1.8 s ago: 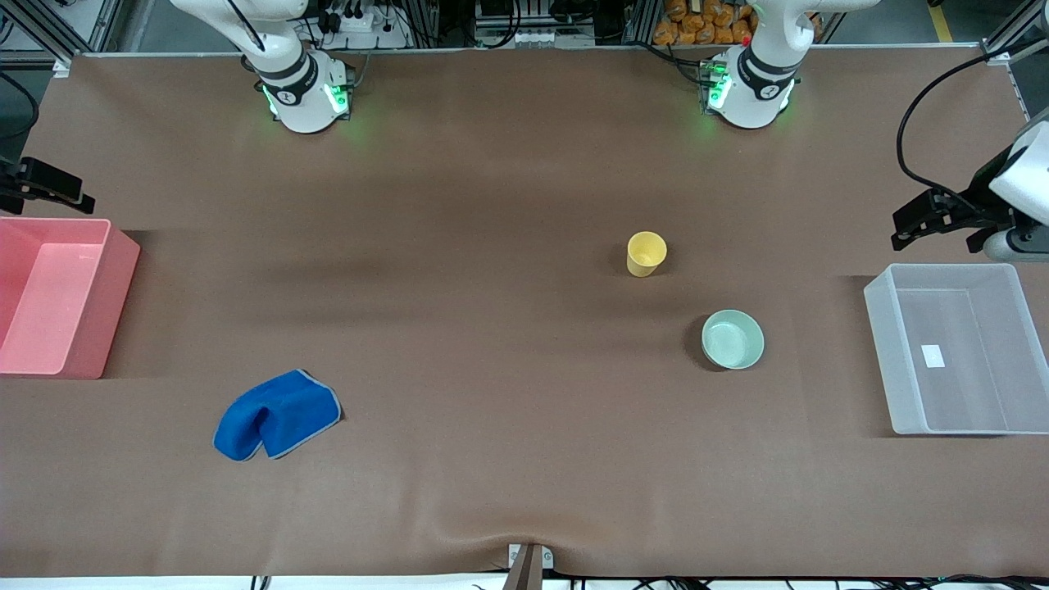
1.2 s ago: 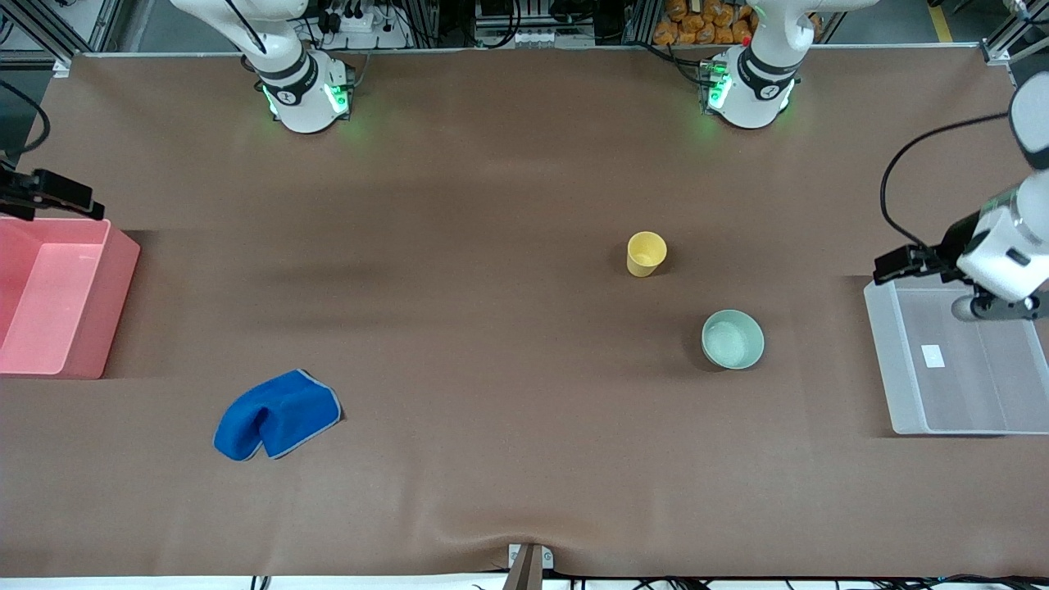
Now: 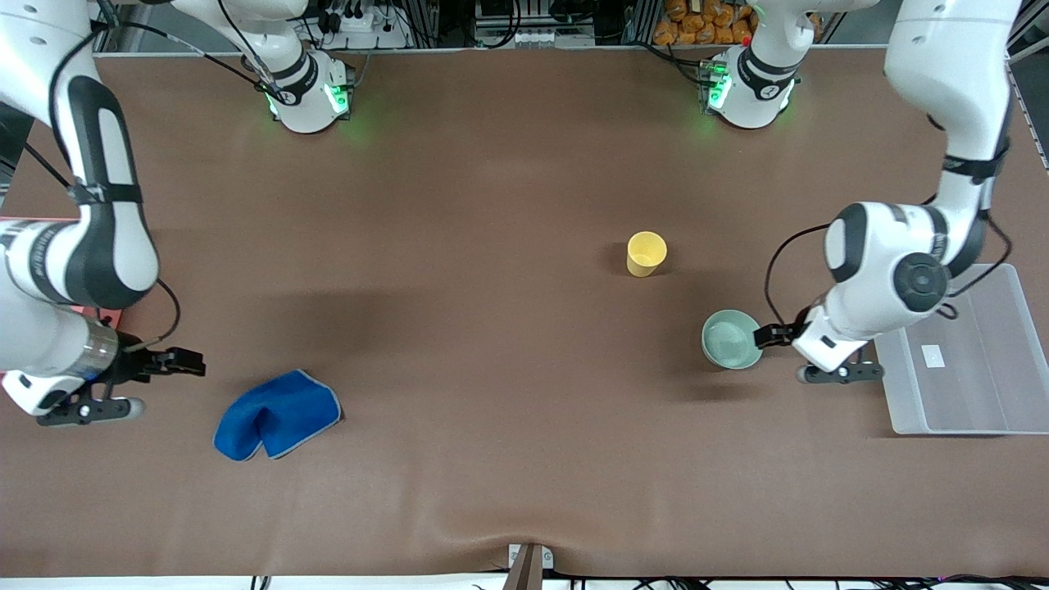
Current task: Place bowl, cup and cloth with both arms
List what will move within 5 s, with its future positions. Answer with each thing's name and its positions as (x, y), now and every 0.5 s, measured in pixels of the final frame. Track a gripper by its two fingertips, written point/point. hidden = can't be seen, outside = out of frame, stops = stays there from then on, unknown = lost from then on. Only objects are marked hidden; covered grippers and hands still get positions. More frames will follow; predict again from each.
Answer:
pale green bowl: (733, 339) (733, 339) (728, 347) (764, 357) (858, 341) (951, 313) (961, 306) (945, 310) (929, 315) stops
blue cloth: (279, 415) (279, 415) (279, 415) (279, 415) (279, 415) (280, 415) (283, 416) (287, 419) (286, 421) (242, 398) (199, 376)
robot's left gripper: (761, 345)/(806, 342) (744, 344)/(781, 342) (748, 347)/(755, 346) (789, 353)/(790, 353) (884, 339)/(886, 339) (982, 310)/(983, 310) (990, 302)/(991, 302) (968, 307)/(970, 307) (948, 313)/(949, 313) (950, 322)/(978, 322) (963, 321)/(1012, 327)
robot's right gripper: (152, 379)/(203, 373) (211, 409)/(260, 396) (235, 412)/(282, 399) (245, 405)/(289, 403) (252, 405)/(292, 412) (255, 408)/(288, 415) (274, 412)/(279, 413) (277, 415)/(279, 416) (272, 416)/(273, 416) (247, 394)/(249, 394) (204, 370)/(206, 370)

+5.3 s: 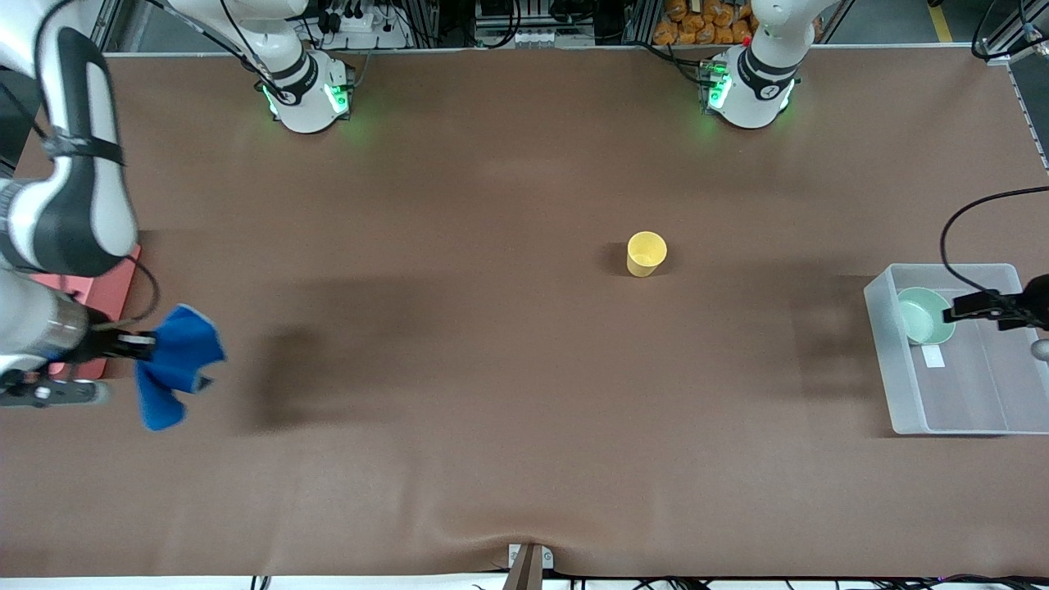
yellow cup: (646, 254) (646, 254) (646, 254) (646, 254) (646, 254) (646, 254) (646, 254) (684, 270) (751, 297) (848, 311) (936, 318)
blue cloth: (175, 364) (102, 325) (28, 287) (0, 261) (5, 263) (14, 289) (25, 290) (34, 295) (43, 306) (49, 314) (52, 316)
robot's left gripper: (943, 318)/(993, 324) (834, 318)/(881, 323) (736, 286)/(784, 289) (669, 267)/(716, 268) (648, 248)/(691, 249) (647, 245)/(683, 247) (653, 253)/(676, 254) (665, 264)/(666, 264) (745, 295)/(747, 295) (872, 312)/(874, 311) (967, 320)/(969, 319)
robot's right gripper: (144, 356)/(146, 355) outside/(1, 320) outside outside outside outside outside (3, 288)/(5, 288) (5, 308)/(7, 307) (21, 310)/(26, 309) outside/(42, 304)

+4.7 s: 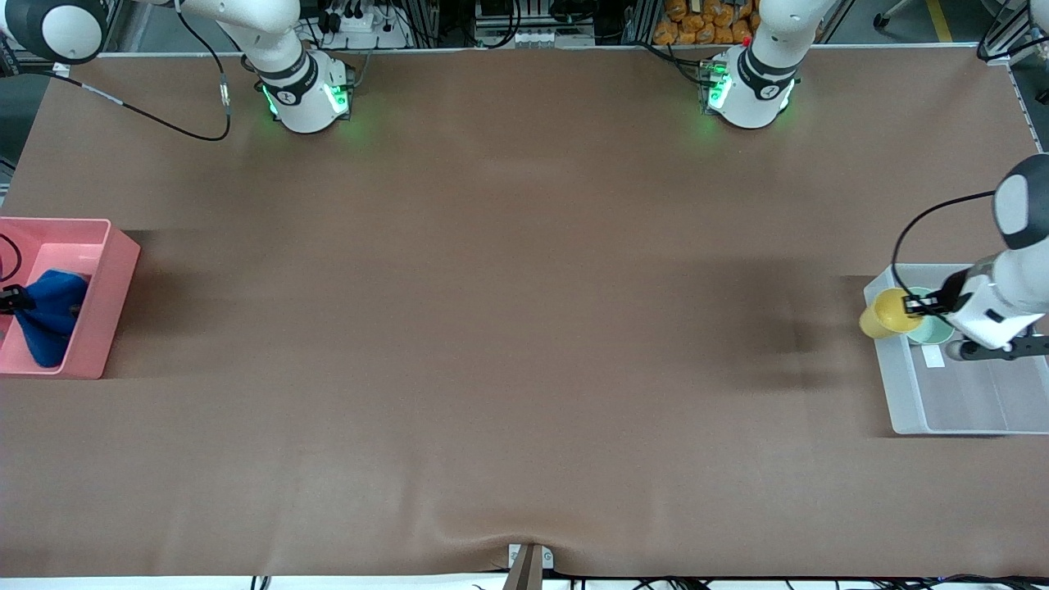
yellow cup: (890, 313) (962, 321) (956, 354) (951, 374) (948, 382) stops
robot's left gripper: (913, 312)/(915, 312) (986, 321)/(988, 321) (992, 361)/(993, 361) (962, 379)/(963, 379) (948, 382)/(968, 383) (951, 377)/(993, 380) (980, 368)/(1030, 372) (981, 373)/(1043, 375) (939, 372)/(998, 369) (889, 373)/(947, 368) (877, 366)/(937, 355)
robot's right gripper: (14, 313)/(33, 307) outside/(48, 304) outside/(51, 301) (48, 333)/(102, 320) (92, 302)/(151, 295) (82, 249)/(140, 248) (57, 208)/(118, 209) (43, 197)/(107, 197) stops

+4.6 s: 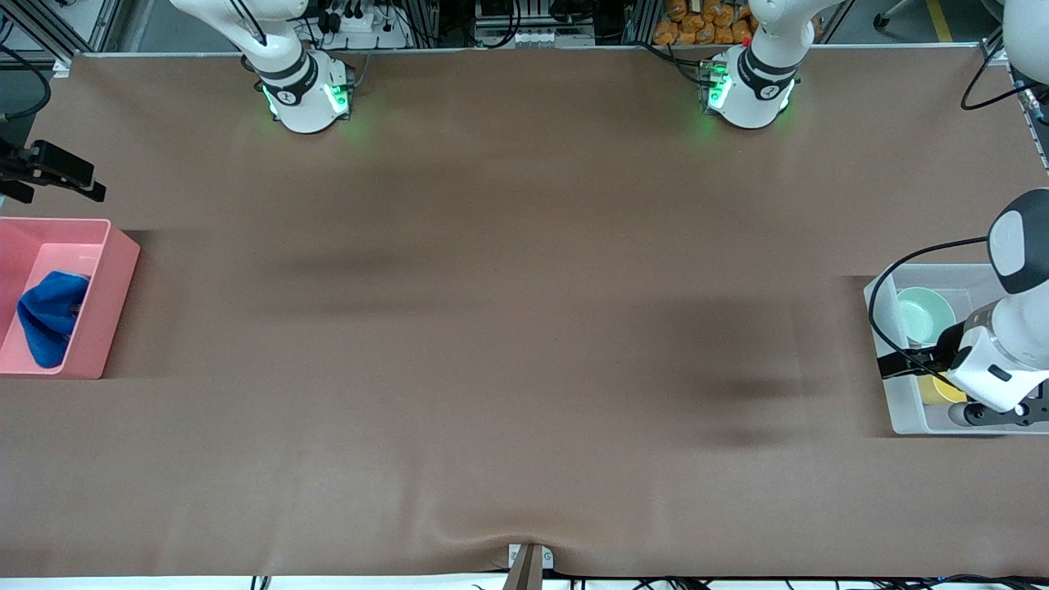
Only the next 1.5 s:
robot's left gripper: (885, 372)/(944, 367) (878, 359)/(939, 348) (898, 290)/(965, 288) (908, 251)/(977, 254)

